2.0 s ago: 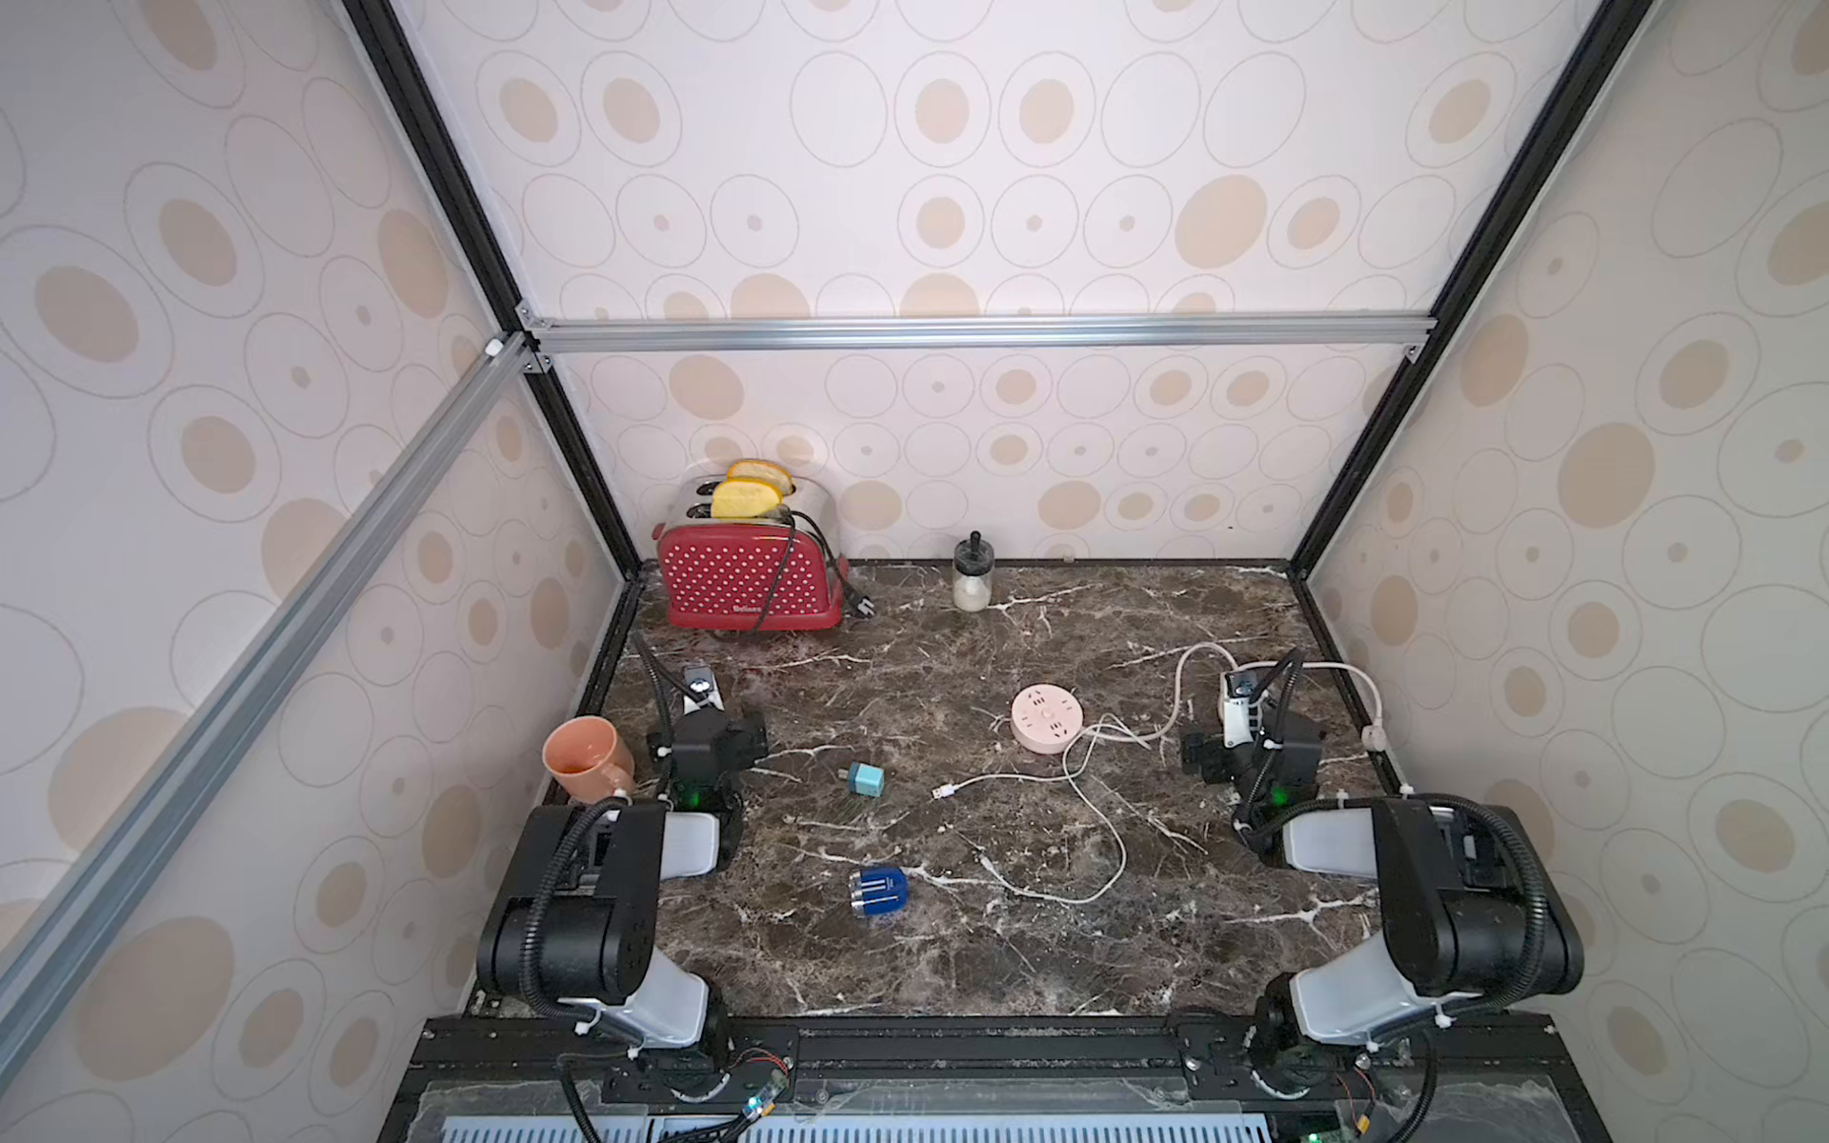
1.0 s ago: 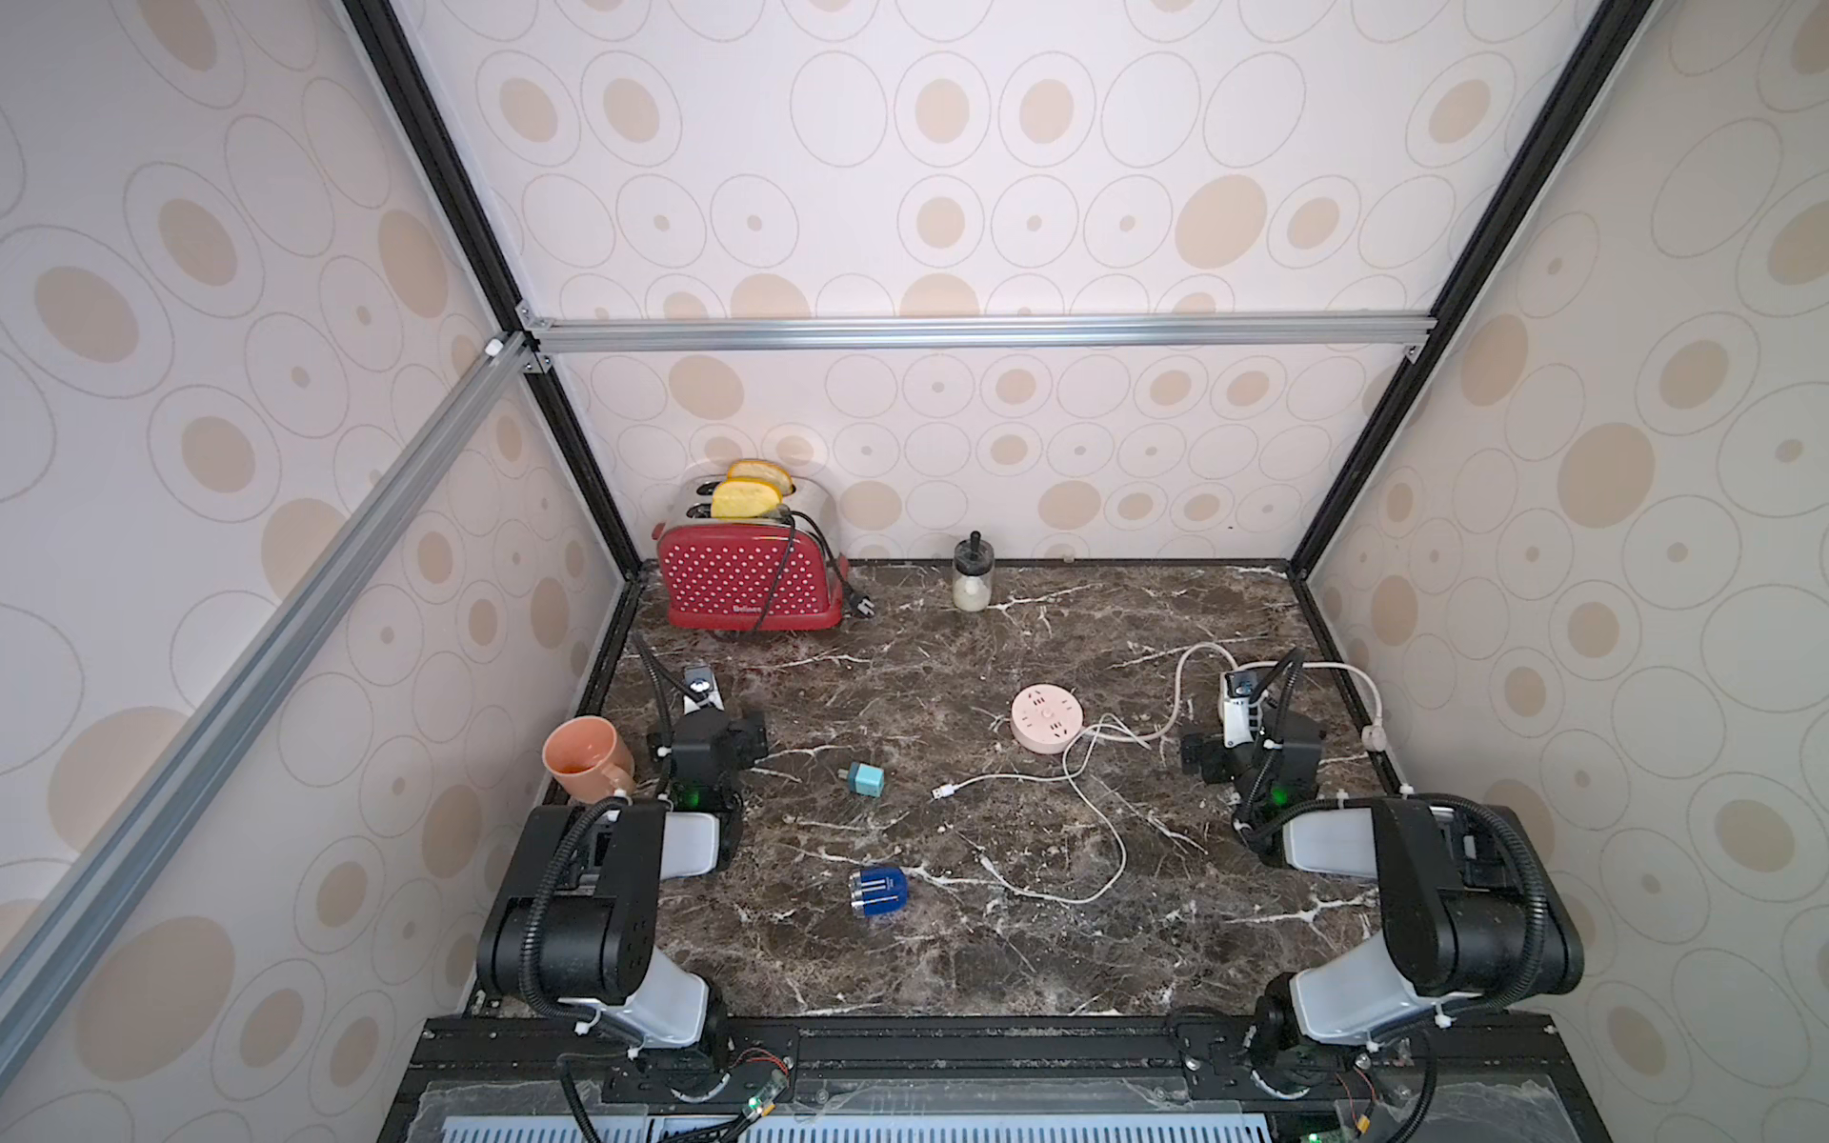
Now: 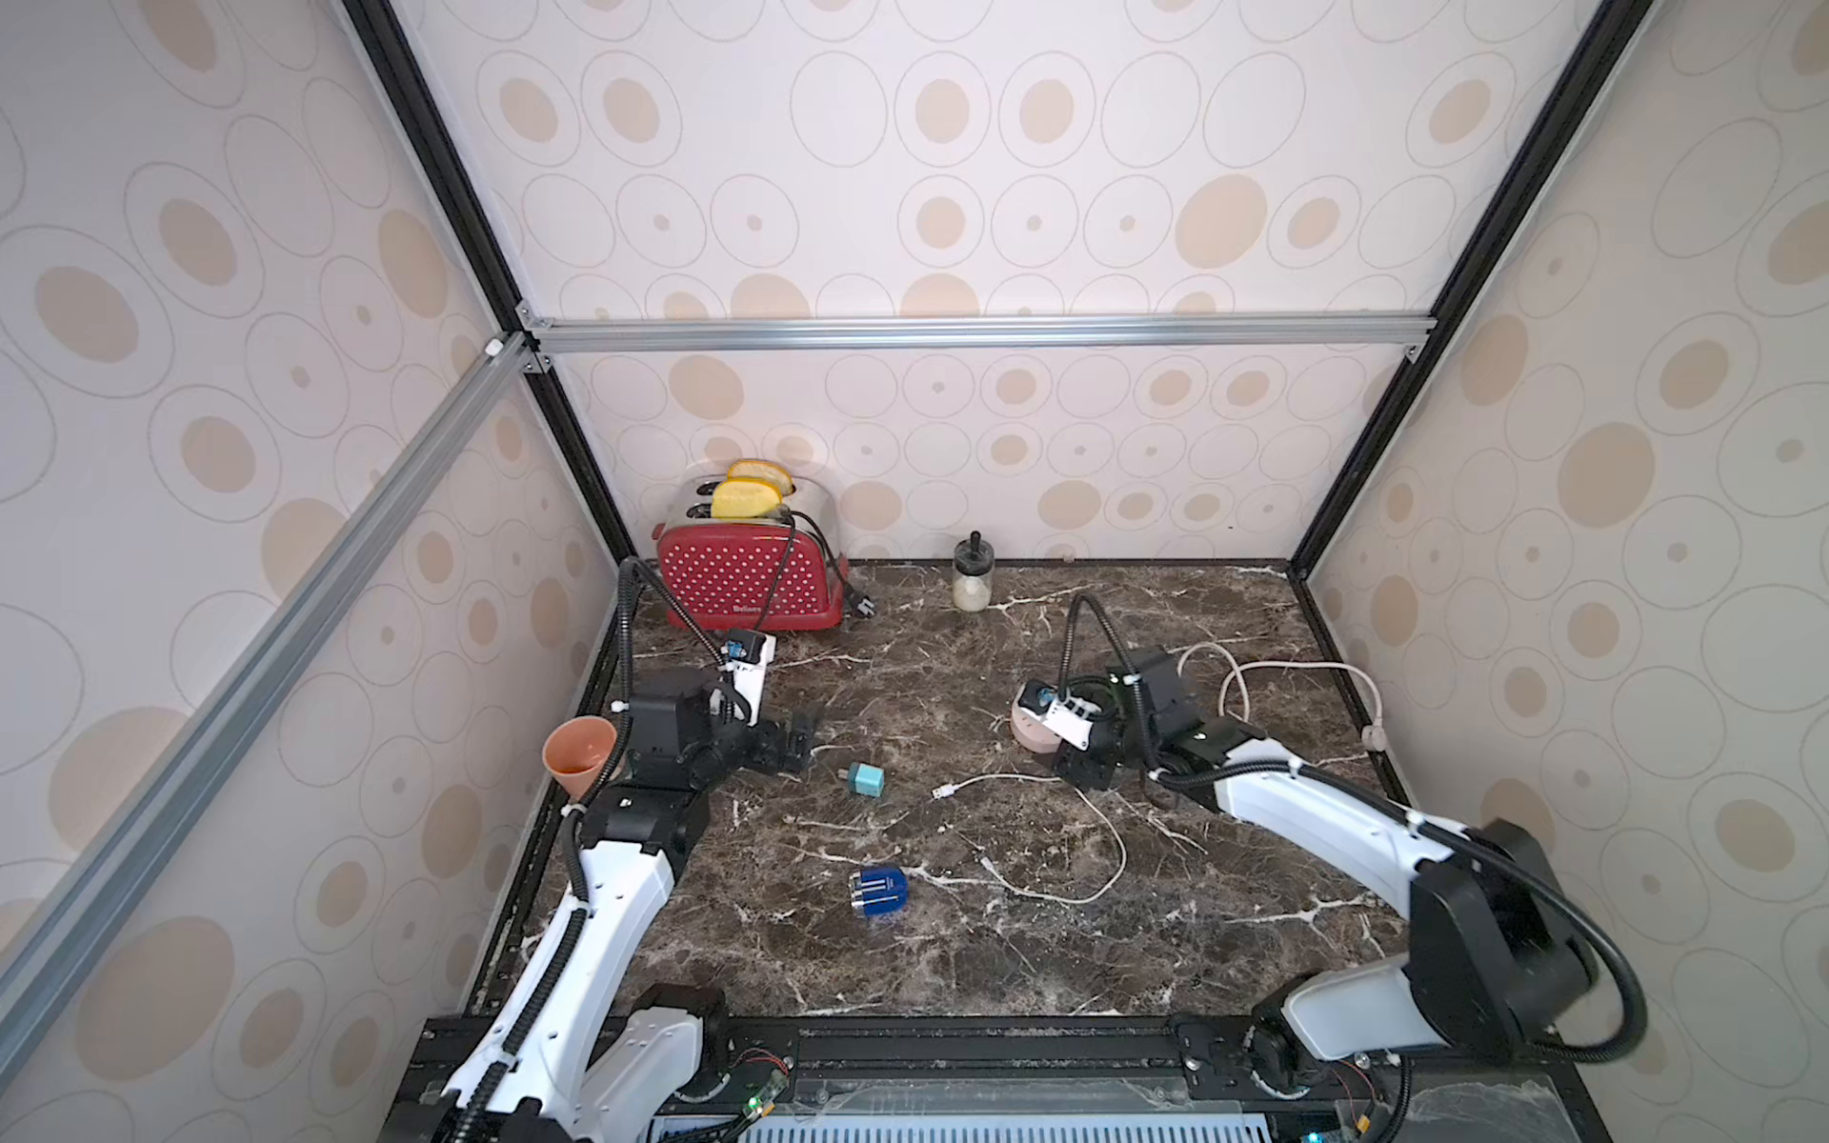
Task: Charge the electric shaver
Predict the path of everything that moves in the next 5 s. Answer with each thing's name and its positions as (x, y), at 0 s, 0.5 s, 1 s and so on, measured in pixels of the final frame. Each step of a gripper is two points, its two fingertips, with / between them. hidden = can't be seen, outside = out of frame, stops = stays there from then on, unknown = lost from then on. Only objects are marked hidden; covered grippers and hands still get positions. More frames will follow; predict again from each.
robot's left gripper: (748, 687)/(819, 708) (748, 734)/(811, 756) (762, 744)/(818, 766) (836, 726)/(879, 741) (933, 725)/(964, 736) (967, 722)/(987, 730) (982, 722)/(987, 723) stops
robot's right gripper: (1037, 758)/(1057, 710) (1000, 792)/(1005, 745) (1000, 783)/(1000, 780) (1025, 758)/(1025, 756) (1056, 737)/(1057, 734) (1047, 726)/(1048, 724) (1041, 726)/(1043, 724) (1021, 738)/(1030, 711) (995, 728)/(1001, 708) stops

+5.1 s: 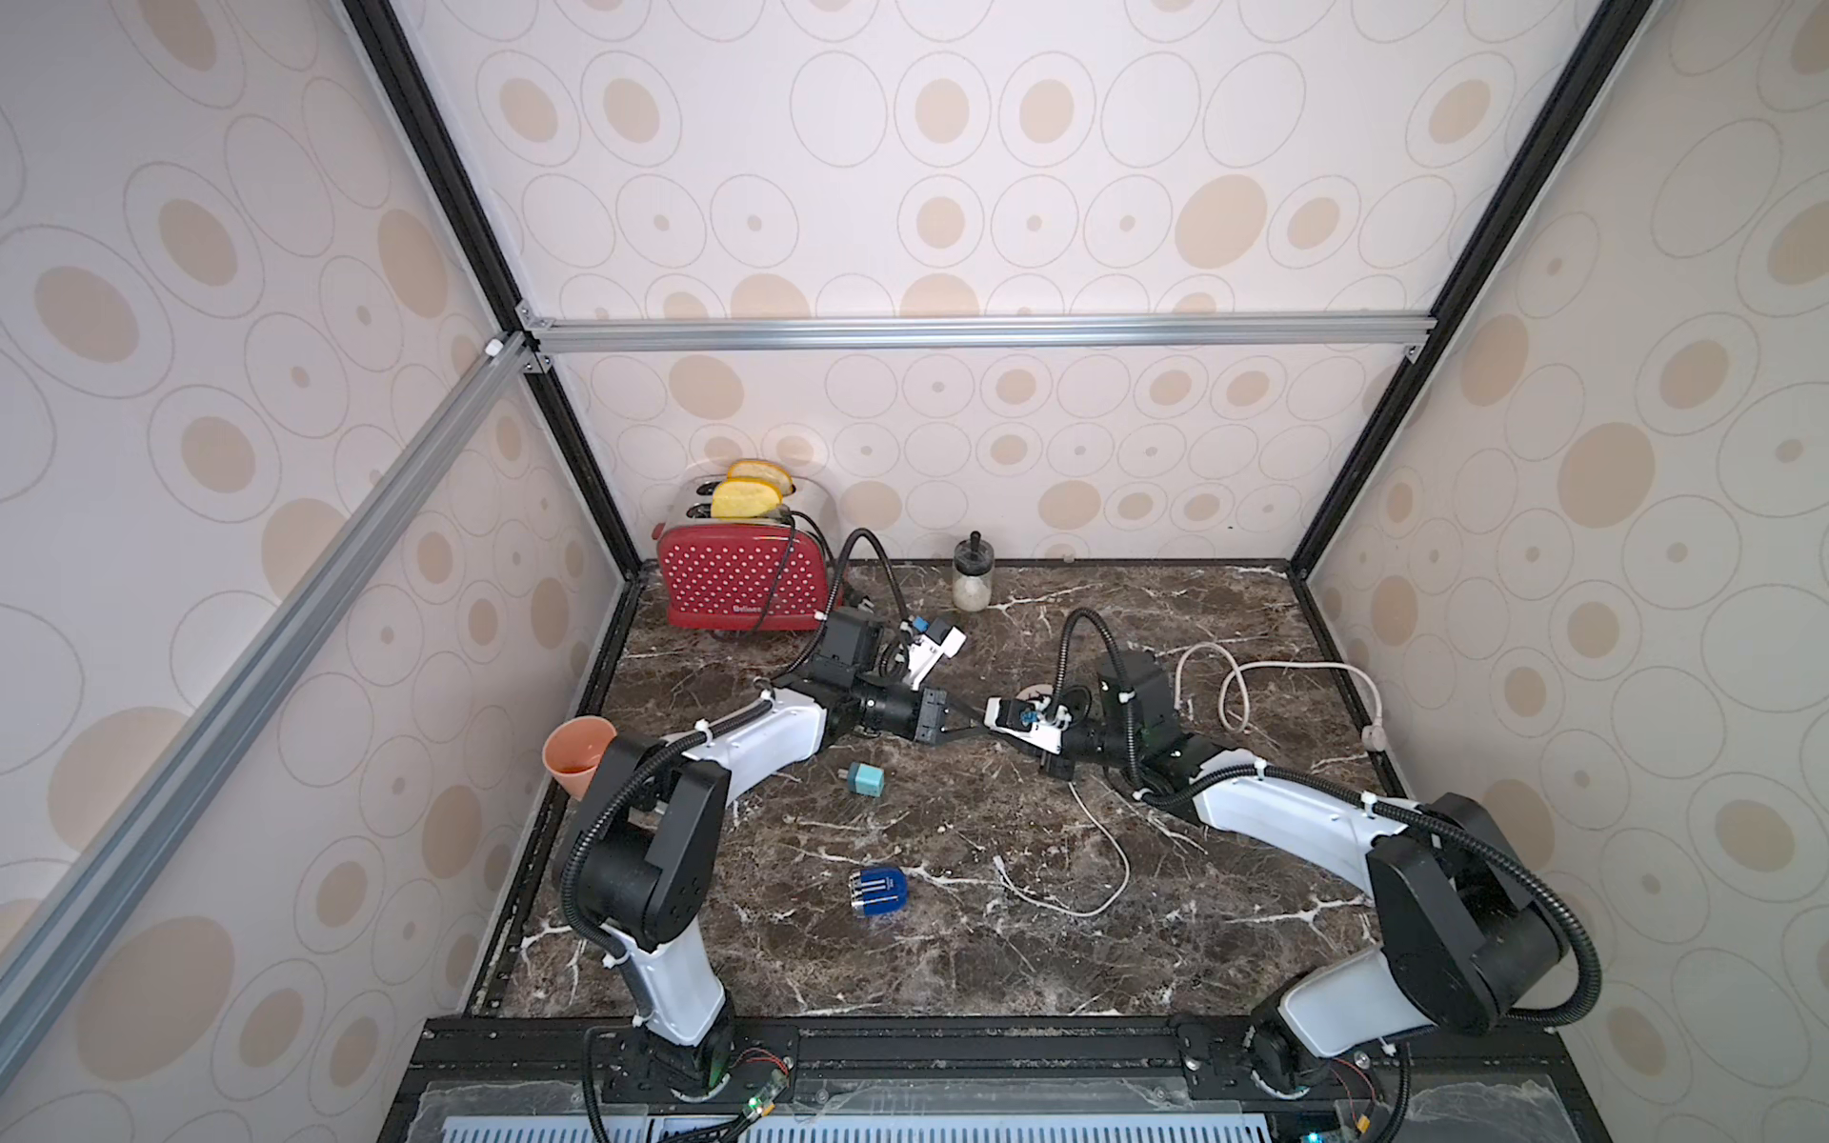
robot's left gripper: (987, 727)/(989, 727) (991, 731)/(992, 731) (992, 727)/(994, 728) (991, 731)/(993, 731) (991, 731)/(992, 731) (986, 731)/(995, 734) (888, 688)/(917, 709) (848, 732)/(872, 780) (856, 764)/(865, 814) (867, 753)/(873, 800) (867, 758)/(870, 789)
robot's right gripper: (991, 731)/(995, 713) (995, 732)/(999, 712) (997, 726)/(1000, 713) (996, 732)/(1001, 709) (995, 731)/(997, 720) (997, 731)/(998, 727) (1017, 739)/(1018, 735) (1023, 757)/(1024, 754) stops

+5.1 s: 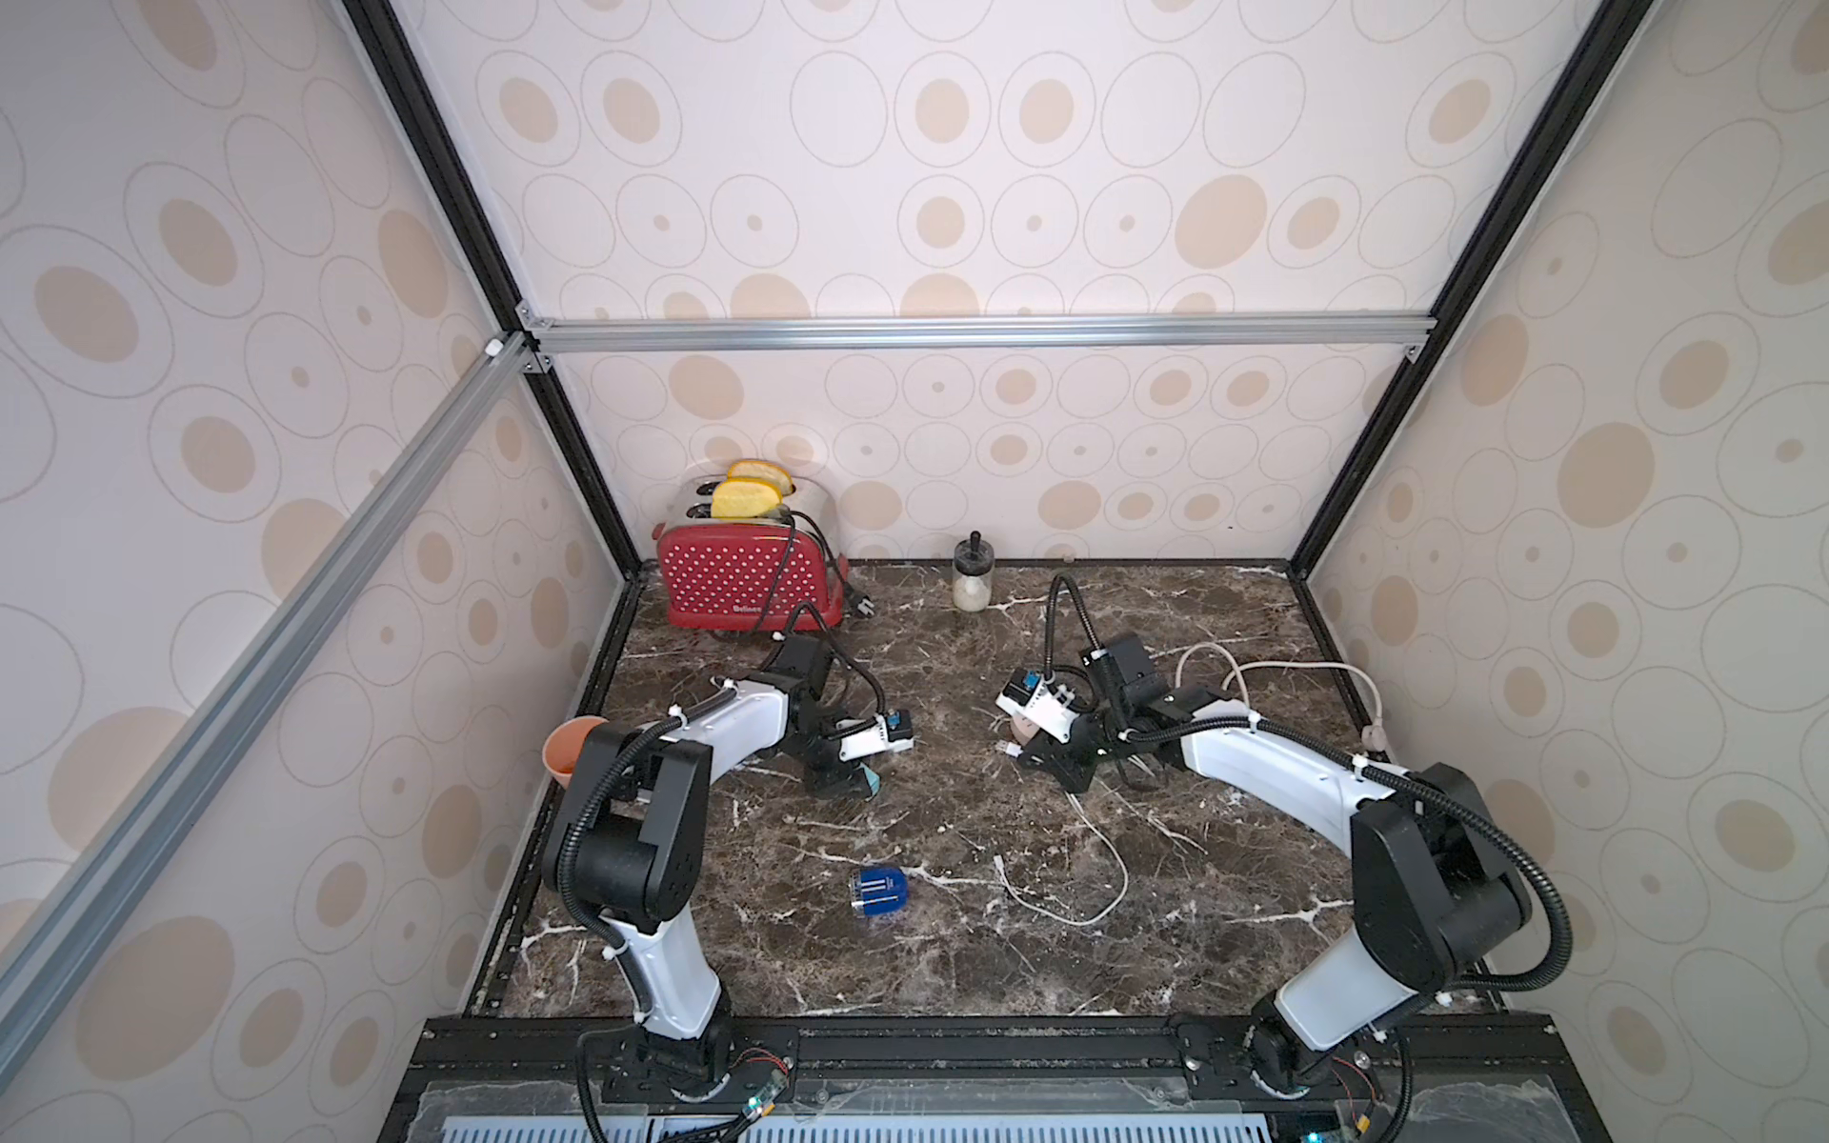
teal charger plug: (866, 777) (863, 780) (871, 778) (896, 781) (920, 787) (934, 797) (940, 788) stops
robot's left gripper: (865, 762)/(869, 793) (858, 763)/(861, 805) (863, 760)/(864, 790) (890, 771)/(892, 788) (915, 772)/(920, 791) (942, 774)/(952, 794) (924, 773)/(949, 808) (913, 787)/(942, 817) (930, 779)/(952, 802) (931, 784)/(951, 805) (931, 795)/(946, 810)

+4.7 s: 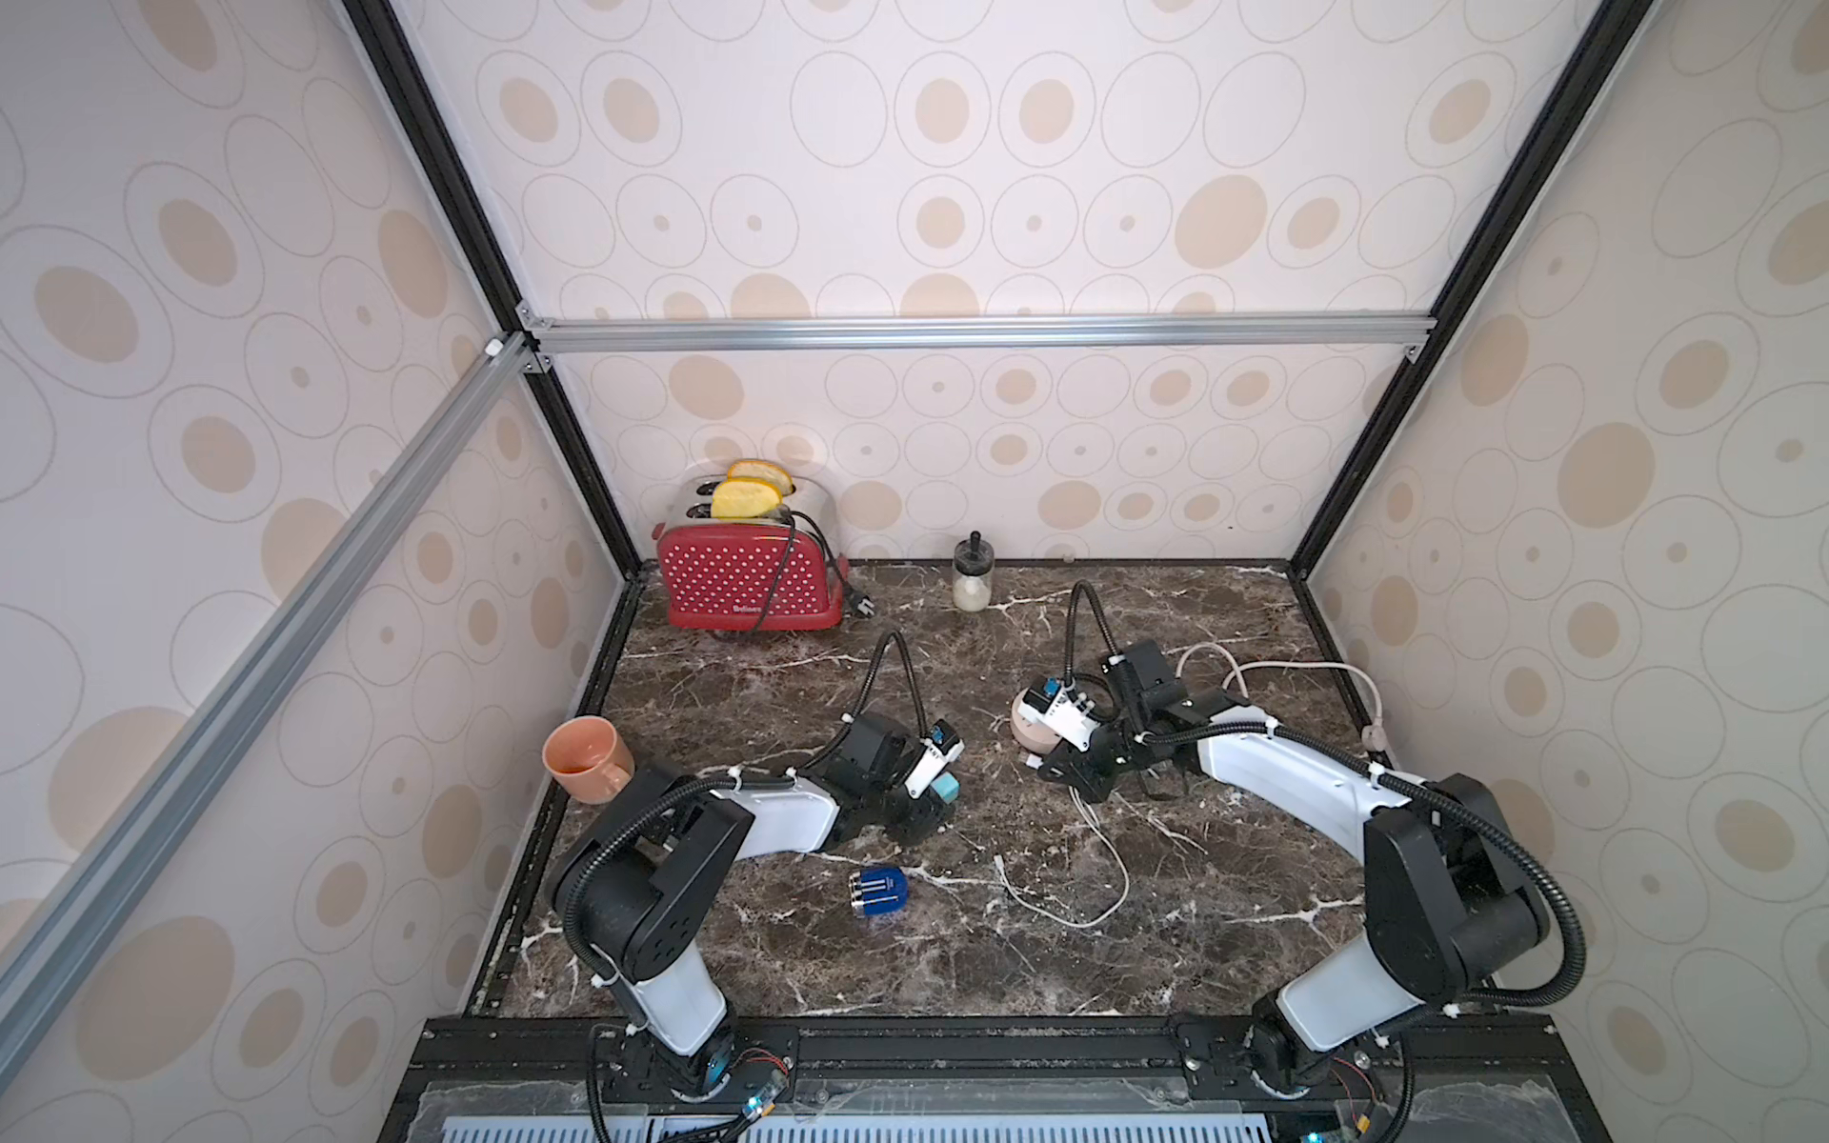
robot's left gripper: (926, 789)/(950, 814) (936, 800)/(948, 813) (946, 758)/(954, 774) (959, 765)/(961, 784) stops
robot's right gripper: (1043, 774)/(1044, 771) (1041, 778)/(1042, 776) (1033, 778)/(1034, 775) (1030, 786)/(1031, 783) (1017, 789)/(1018, 787) stops

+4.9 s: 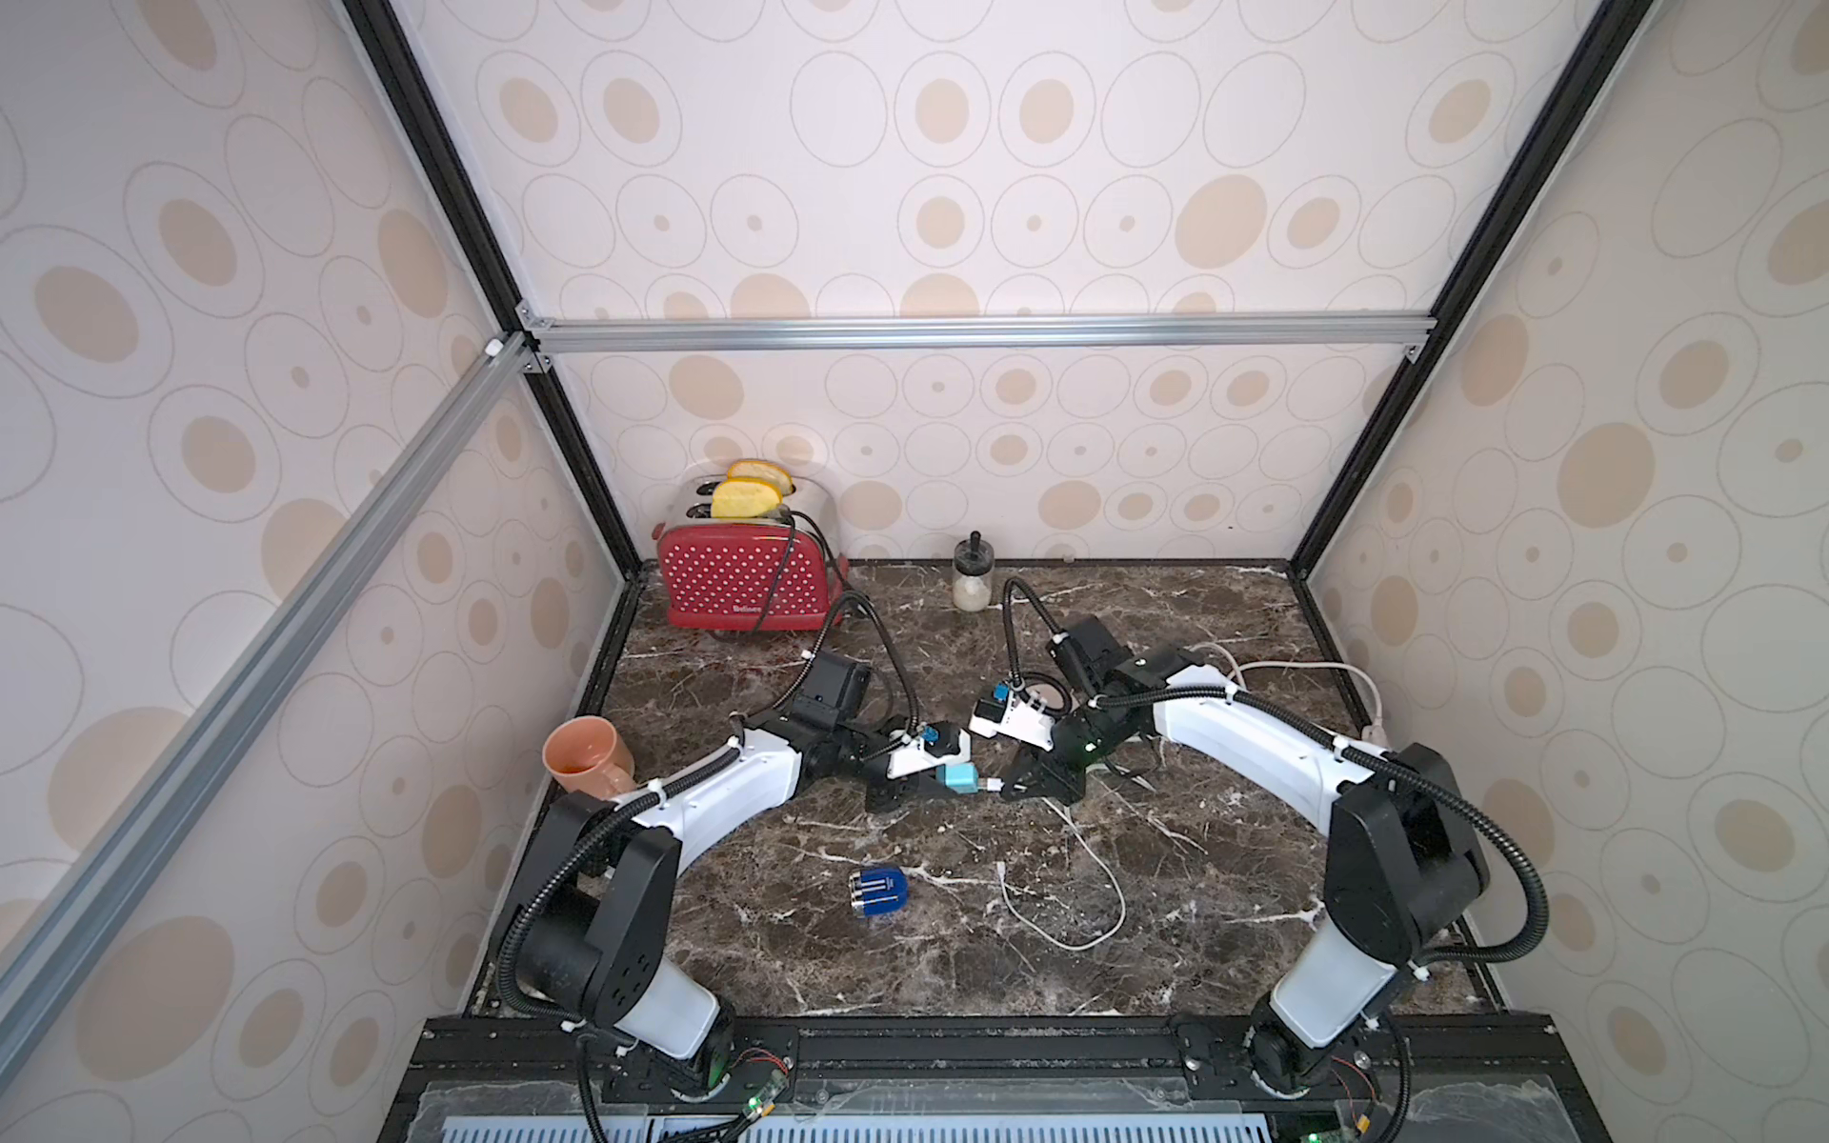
teal charger plug: (957, 777) (959, 775) (964, 776) (964, 770) (959, 766) (952, 758) (954, 735) (952, 729) (952, 727) (952, 726) (1005, 714)
white USB cable: (1066, 872) (1066, 869) (1066, 869) (1066, 867) (1065, 866) (1063, 862) (1056, 840) (1055, 830) stops
robot's left gripper: (957, 772)/(956, 793) (957, 772)/(957, 792) (961, 772)/(961, 793) (963, 773)/(964, 793) (960, 757)/(962, 778) (946, 757)/(948, 778) (949, 728)/(954, 747) (951, 730)/(957, 749) (952, 725)/(957, 744) (952, 723)/(957, 742) (930, 706)/(956, 772)
robot's right gripper: (1003, 795)/(1004, 793) (1002, 796)/(1003, 793) (999, 786)/(999, 783) (999, 787)/(999, 784) (995, 770)/(996, 767) (1019, 779)/(1035, 744) (993, 760)/(1025, 756) (957, 733)/(983, 739) (947, 725)/(965, 733) (944, 720)/(955, 727) (989, 711)/(1010, 713)

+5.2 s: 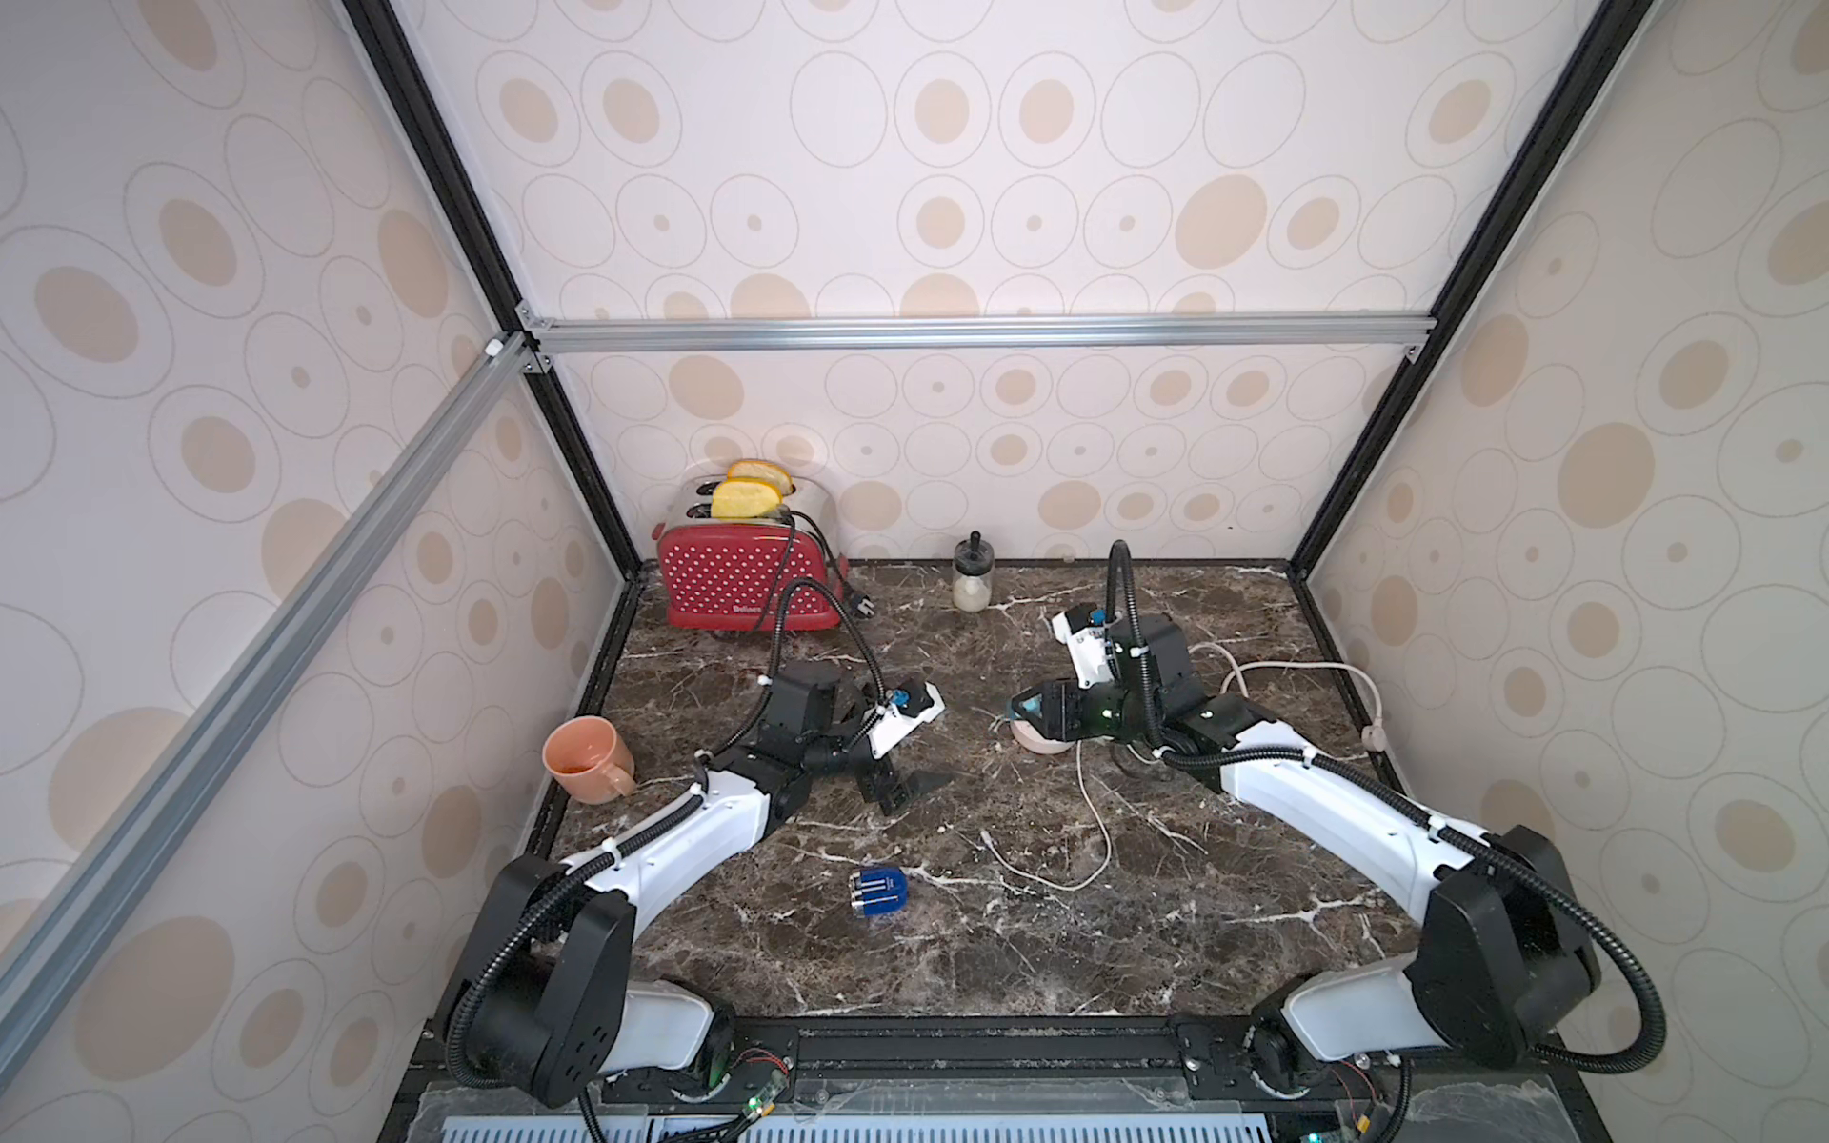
white USB cable: (1066, 817) (1105, 808) stops
robot's left gripper: (920, 710)/(949, 776) (898, 715)/(937, 774) (893, 719)/(933, 778) (892, 718)/(932, 776) (890, 717)/(931, 775) (890, 717)/(931, 775) (889, 717)/(930, 774) (888, 717)/(930, 774) (885, 711)/(928, 768) (871, 691)/(924, 739) (838, 685)/(899, 714)
robot's right gripper: (1016, 701)/(1042, 698) (1057, 716)/(1085, 706) (1048, 713)/(1074, 701) (1043, 713)/(1069, 700) (1047, 717)/(1072, 704) (1046, 723)/(1071, 711) (1037, 716)/(1063, 706) (1037, 721)/(1062, 710) (1033, 740)/(1089, 717) (1056, 824)/(1095, 799) (1055, 827)/(1080, 808)

